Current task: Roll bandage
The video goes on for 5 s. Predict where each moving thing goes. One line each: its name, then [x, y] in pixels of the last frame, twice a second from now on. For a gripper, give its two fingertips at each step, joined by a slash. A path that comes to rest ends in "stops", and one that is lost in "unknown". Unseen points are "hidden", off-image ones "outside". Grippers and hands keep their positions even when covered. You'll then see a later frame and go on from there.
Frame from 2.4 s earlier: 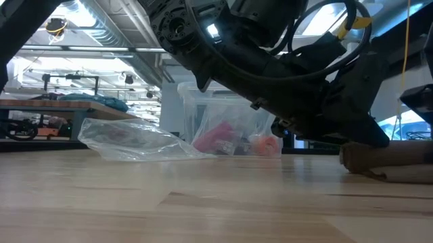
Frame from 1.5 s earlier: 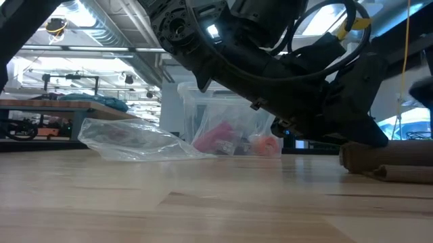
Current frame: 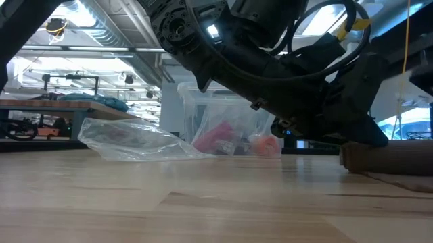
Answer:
brown bandage: [396, 163] [397, 163] [406, 160] [410, 161] [421, 156] hidden hidden hidden hidden hidden hidden
robot's left gripper: [362, 144]/[381, 143] [367, 140]/[386, 138] [390, 104]/[413, 98] [397, 136]/[424, 134] [428, 125]/outside [426, 125]/outside outside [369, 82]/[393, 70] [200, 109]/[207, 111] [184, 155]/[190, 159] [184, 176]/[184, 177]
robot's right gripper: outside [426, 110]/[402, 106] outside outside outside outside outside outside outside outside outside

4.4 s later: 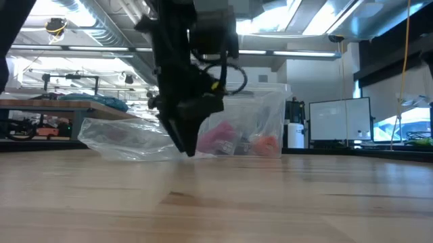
clear zip bag: [137, 141] [141, 139] [156, 138] [211, 90] [225, 80] [218, 76] [223, 76] [228, 77] [232, 77] [243, 78] [262, 79]
robot's left gripper: [186, 150]/[193, 153] [183, 173]/[186, 176] [196, 148]/[196, 148] [248, 33]/[248, 33] [268, 14]/[268, 14] [270, 12]/[270, 12] outside [327, 27]/[345, 14] [334, 22]/[337, 20] [310, 45]/[312, 43] [295, 31]/[296, 30]
robot's right gripper: outside outside outside outside/[380, 21] [355, 34]/[326, 39] [316, 47]/[315, 47] [325, 35]/[325, 36] [325, 35]/[325, 35] [324, 35]/[324, 35] [334, 32]/[334, 32] [354, 33]/[354, 33]

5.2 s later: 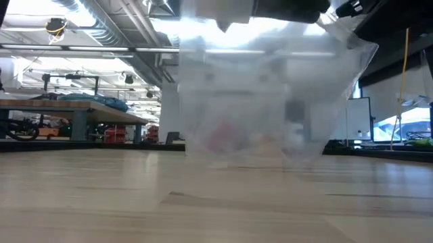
clear zip bag: [269, 80] [264, 81] [258, 82] [257, 84] [259, 86] [268, 94] [277, 101] [283, 105] [281, 107] [280, 121] [279, 130]
robot's left gripper: [318, 14]/[324, 7] [278, 54]/[294, 35] [339, 29]/[365, 3] [345, 30]/[357, 21] [347, 31]/[350, 28] [335, 44]/[338, 42] [278, 96]/[281, 96] [217, 131]/[218, 131] [227, 126]/[235, 123] [267, 63]/[285, 47] [267, 108]/[284, 103]
robot's right gripper: [352, 34]/[351, 34] [356, 45]/[356, 45] [349, 39]/[349, 39] [348, 39]/[347, 39] [348, 39]/[347, 39] [350, 40]/[350, 40] [351, 42]/[350, 42] [351, 41]/[351, 41] [355, 44]/[354, 44] [351, 96]/[350, 96] [348, 99]/[348, 99]

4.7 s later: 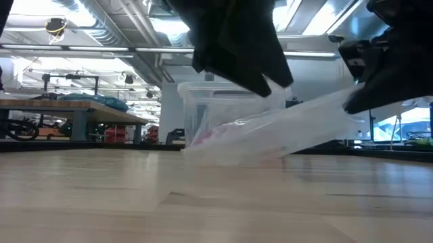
clear zip bag: [281, 130] [277, 130] [276, 132] [276, 131] [275, 128] [273, 125] [271, 122] [274, 114] [279, 104] [271, 104] [267, 97]
robot's left gripper: [269, 91]/[287, 81] [265, 111]/[283, 107] [268, 116]/[286, 113] [280, 110]/[300, 103] [272, 112]/[291, 108] [277, 119]/[293, 118] [274, 123]/[276, 123] [275, 109]/[275, 109] [295, 81]/[295, 81] [299, 74]/[299, 74] [275, 31]/[275, 31]
robot's right gripper: [350, 102]/[349, 102] [348, 99]/[348, 99] [348, 99]/[348, 99] [348, 100]/[348, 99] [348, 99]/[348, 99] [348, 99]/[348, 99] [348, 96]/[347, 96] [380, 84]/[360, 81] [338, 17]/[312, 21] [329, 75]/[308, 65] [350, 129]/[325, 119]

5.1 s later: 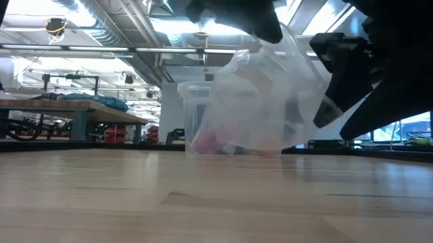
brown bandage: hidden hidden hidden hidden hidden hidden [364, 88] [340, 93] [317, 102] [353, 107] [388, 93]
clear zip bag: [267, 95] [265, 100] [266, 97] [268, 92] [269, 92] [268, 89] [262, 78] [286, 98] [288, 93] [330, 84] [364, 76]
robot's left gripper: [278, 35]/[278, 35] [278, 49]/[278, 49] [279, 47]/[279, 47] [280, 38]/[280, 38] [280, 38]/[280, 38] [289, 33]/[289, 33] [294, 27]/[295, 27] [327, 57]/[328, 57] [360, 47]/[361, 47] [365, 23]/[365, 23] outside
robot's right gripper: [347, 124]/[323, 115] [375, 67]/[329, 73] outside outside outside outside [391, 56]/[384, 60] [364, 94]/[362, 98] [326, 69]/[330, 87] outside/[410, 27] outside

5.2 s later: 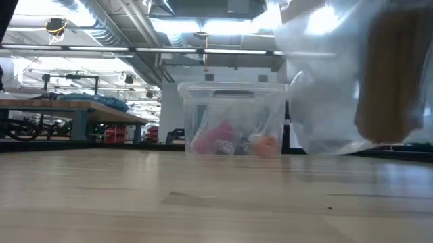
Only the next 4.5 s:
brown bandage: [392, 76] [350, 103] [360, 102] [343, 110] [342, 112] [337, 113] [341, 121] [343, 124] stops
clear zip bag: [365, 73] [333, 79] [341, 78] [334, 81] [334, 80] [329, 81] [344, 82] [351, 83] stops
robot's left gripper: outside [328, 18]/[328, 18] [326, 20]/[326, 20] [326, 22]/[326, 22] [328, 20]/[328, 20] [328, 19]/[328, 19] [324, 27]/[324, 27] [285, 12]/[294, 6] [254, 53]/[259, 49] [264, 51]/[266, 48]
robot's right gripper: outside [411, 39]/[379, 44] [386, 33]/[373, 35] [418, 24]/[396, 33] [396, 31]/[379, 35] [380, 28]/[380, 28] outside [391, 4]/[391, 4] stops

